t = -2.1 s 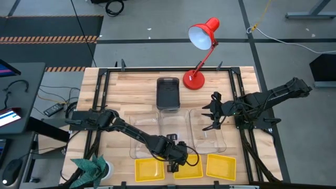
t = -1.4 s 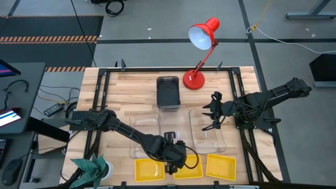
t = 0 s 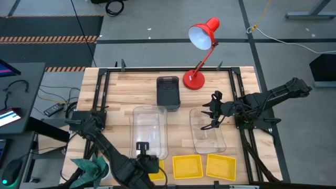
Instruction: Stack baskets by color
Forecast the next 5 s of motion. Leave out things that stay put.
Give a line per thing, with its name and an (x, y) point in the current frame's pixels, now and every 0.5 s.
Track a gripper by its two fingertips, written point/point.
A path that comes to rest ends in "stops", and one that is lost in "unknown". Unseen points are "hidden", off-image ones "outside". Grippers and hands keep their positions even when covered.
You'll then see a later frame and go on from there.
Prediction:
clear plastic container: (150, 132) (143, 131) (142, 131) (144, 133) (145, 134) stops
clear plastic container: (207, 131) (207, 131) (207, 131) (207, 131) (207, 131) (207, 131) (207, 131) (208, 130) (208, 129) (203, 120) (197, 108)
robot's left gripper: (151, 159)/(151, 159) (144, 154)/(144, 154) (148, 157)/(148, 157) (147, 155)/(148, 159) (153, 142)/(155, 148) (156, 140)/(156, 146) (153, 144)/(153, 149) (153, 144)/(153, 149) (153, 144)/(153, 149) (157, 137)/(158, 142) (173, 123)/(173, 133)
robot's right gripper: (201, 112)/(202, 106) (201, 112)/(202, 107) (200, 112)/(201, 106) (200, 112)/(201, 106) (200, 112)/(201, 107) (204, 109)/(204, 103) (201, 109)/(200, 104) (201, 112)/(201, 108) (202, 111)/(202, 111) (200, 101)/(200, 101) (203, 93)/(203, 93)

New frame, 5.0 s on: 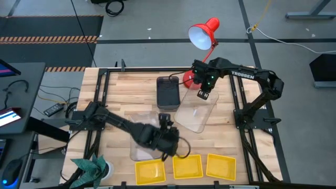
clear plastic container: (197, 108) (199, 111) (199, 115) (196, 117) (187, 123) (176, 127) (162, 128) (153, 129) (147, 131) (143, 132) (144, 135)
robot's left gripper: (173, 123)/(173, 133) (185, 123)/(184, 132) (184, 129)/(182, 135) (180, 136)/(180, 136) (173, 143)/(173, 143) (166, 148)/(166, 148) (153, 154)/(153, 155) (150, 155)/(150, 156) (147, 156)/(147, 157) (143, 163)/(143, 165) (138, 169)/(138, 171)
robot's right gripper: (203, 93)/(203, 93) (205, 97)/(205, 97) (204, 101)/(204, 101) (201, 101)/(201, 100) (191, 100)/(191, 100) (177, 105)/(177, 105) (159, 108)/(159, 108) (151, 109)/(151, 108) (145, 108)/(145, 108) (142, 111)/(142, 111) (143, 114)/(143, 114)

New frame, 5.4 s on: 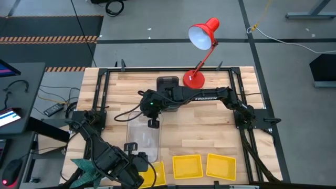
clear plastic container: (145, 136) (145, 136) (145, 136) (145, 136) (145, 136) (145, 136) (145, 135) (144, 130) (143, 126) (139, 118) (136, 111)
clear plastic container: (145, 137) (145, 137) (145, 137) (145, 137) (145, 137) (145, 137) (145, 135) (144, 131) (143, 126) (139, 119) (136, 112)
clear plastic container: (144, 136) (144, 136) (145, 136) (145, 136) (145, 136) (145, 136) (145, 135) (144, 130) (143, 126) (139, 118) (136, 111)
robot's left gripper: (138, 167)/(138, 173) (139, 165)/(139, 171) (142, 162)/(142, 168) (145, 158)/(145, 164) (142, 156)/(142, 163) (143, 157)/(144, 168) (143, 154)/(144, 161) (141, 148)/(142, 152) (146, 150)/(147, 152) (145, 137)/(145, 139) (141, 130)/(142, 132)
robot's right gripper: (144, 116)/(144, 113) (145, 116)/(145, 114) (146, 116)/(147, 112) (157, 105)/(157, 98) (173, 114)/(171, 107) (188, 121)/(187, 114) (196, 123)/(194, 116) stops

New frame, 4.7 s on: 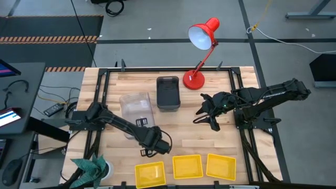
clear plastic container: (138, 115) (135, 109) (132, 108) (129, 107) stops
clear plastic container: (138, 116) (135, 109) (132, 109) (129, 108) stops
clear plastic container: (138, 115) (135, 109) (132, 108) (129, 107) stops
yellow basket: (150, 175) (150, 175) (150, 175) (150, 175) (150, 175) (150, 175) (150, 173) (151, 167) (153, 158) (155, 151) (155, 146)
robot's left gripper: (143, 135)/(144, 137) (137, 127)/(137, 129) (132, 120)/(134, 126) (136, 123)/(138, 131) (155, 156)/(155, 163) (153, 161)/(153, 170) (152, 160)/(153, 167) (154, 152)/(154, 157) (158, 146)/(159, 151) (159, 131)/(160, 135) (163, 133)/(164, 138)

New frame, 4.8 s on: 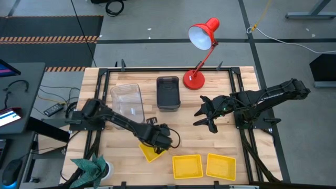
yellow basket: (187, 166) (187, 166) (187, 166) (187, 166) (188, 166) (188, 165) (181, 151) (166, 142) (159, 143) (157, 147) (157, 147)
robot's left gripper: (160, 132)/(161, 136) (178, 149)/(178, 154) (185, 152)/(186, 157) (186, 152)/(187, 161) (184, 154)/(184, 159) (185, 154)/(185, 155) (181, 141)/(181, 142) (158, 135)/(158, 135) (151, 138)/(151, 139) (150, 141)/(151, 142) (146, 136)/(149, 142)
robot's right gripper: (195, 124)/(194, 116) (198, 123)/(197, 116) (202, 117)/(201, 109) (202, 121)/(201, 114) (202, 121)/(201, 113) (202, 121)/(201, 113) (205, 116)/(204, 108) (203, 118)/(202, 110) stops

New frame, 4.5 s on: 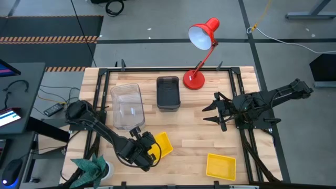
yellow basket: (221, 167) (221, 167) (221, 167) (221, 167) (221, 167) (219, 166) (215, 163) (211, 160) (205, 155) stops
robot's left gripper: (150, 141)/(151, 142) (146, 136)/(149, 142) (151, 137)/(153, 143) (153, 134)/(155, 140) (153, 134)/(155, 140) (154, 132)/(156, 137) (155, 130)/(156, 135) (155, 134)/(156, 139) (152, 134)/(154, 139) (150, 134)/(152, 138) (151, 138)/(152, 140)
robot's right gripper: (203, 119)/(202, 111) (202, 120)/(201, 112) (203, 135)/(202, 128) (210, 140)/(210, 133) (215, 145)/(215, 138) (220, 158)/(220, 151) (221, 160)/(222, 154) (214, 153)/(214, 153) (203, 146)/(203, 146) stops

